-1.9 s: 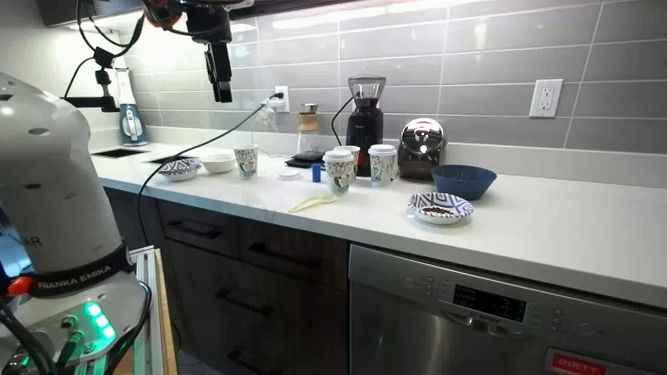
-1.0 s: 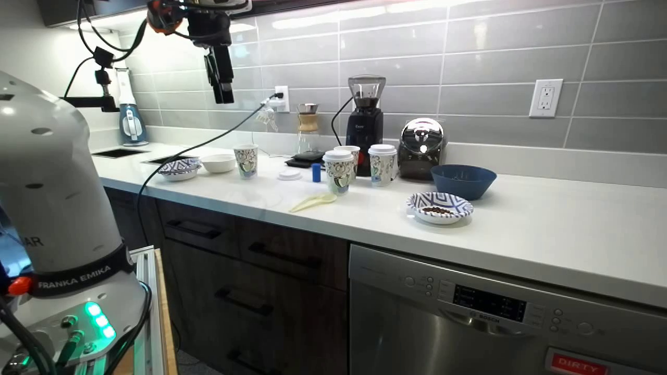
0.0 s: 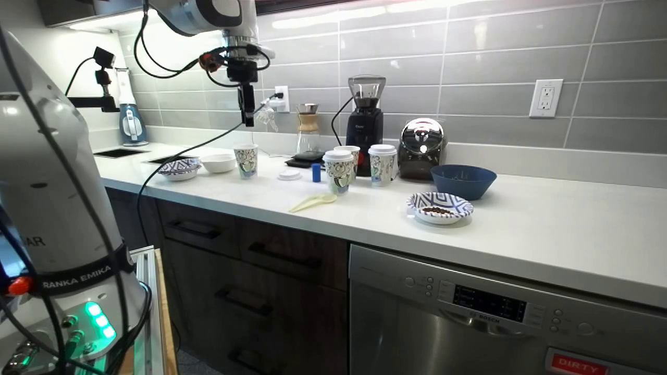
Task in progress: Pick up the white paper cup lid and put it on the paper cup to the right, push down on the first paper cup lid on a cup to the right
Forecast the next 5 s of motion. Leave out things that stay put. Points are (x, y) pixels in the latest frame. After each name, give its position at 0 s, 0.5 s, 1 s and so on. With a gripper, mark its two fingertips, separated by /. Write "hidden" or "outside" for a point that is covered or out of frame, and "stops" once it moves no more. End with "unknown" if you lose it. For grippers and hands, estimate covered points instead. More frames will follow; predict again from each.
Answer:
gripper: (251, 126)/(247, 123) (259, 141)/(258, 136) (266, 153)/(265, 147) (267, 152)/(265, 147) (272, 162)/(270, 155) (281, 166)/(279, 159) (288, 170)/(285, 163) (290, 173)/(287, 166) stops

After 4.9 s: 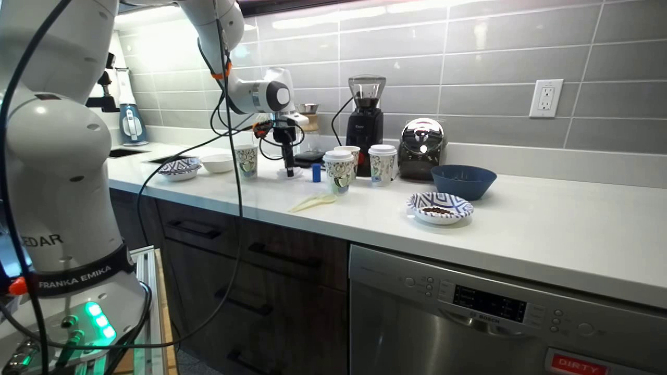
white paper cup lid: (290, 173) (297, 163) (303, 153) (316, 136) (329, 128) (340, 131) (343, 135) (344, 138) (345, 140) stops
gripper: (291, 176)/(288, 170) (294, 171)/(291, 166) (304, 157)/(302, 151) (316, 139)/(315, 134) (330, 132)/(329, 127) (341, 134)/(341, 130) (344, 141)/(345, 136) (343, 141)/(345, 136) (344, 142)/(346, 137) stops

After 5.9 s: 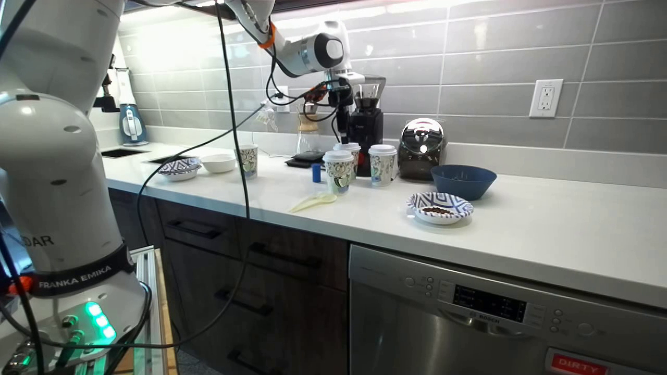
gripper: (345, 143)/(348, 138) (344, 141)/(347, 136) (345, 145)/(349, 139) (345, 148)/(349, 141) (345, 149)/(349, 142) (346, 150)/(350, 143) (345, 152)/(350, 145) (344, 150)/(349, 142) (344, 148)/(348, 141) (335, 139)/(340, 134) (328, 137)/(335, 132)

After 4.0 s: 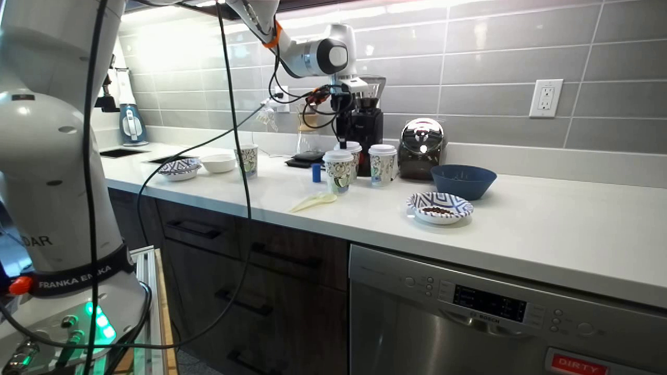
gripper: (344, 148)/(348, 141) (335, 139)/(340, 134) (328, 137)/(335, 132) (332, 137)/(339, 132) (346, 137)/(350, 132) (348, 141)/(350, 137) (348, 142)/(351, 138) stops

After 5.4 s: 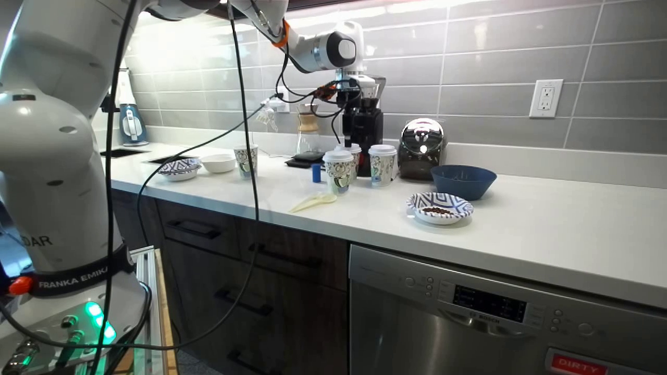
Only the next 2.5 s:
gripper: (348, 146)/(351, 143) (348, 143)/(350, 139) (353, 131)/(349, 125) (336, 124)/(324, 119) (322, 99)/(304, 96) unknown

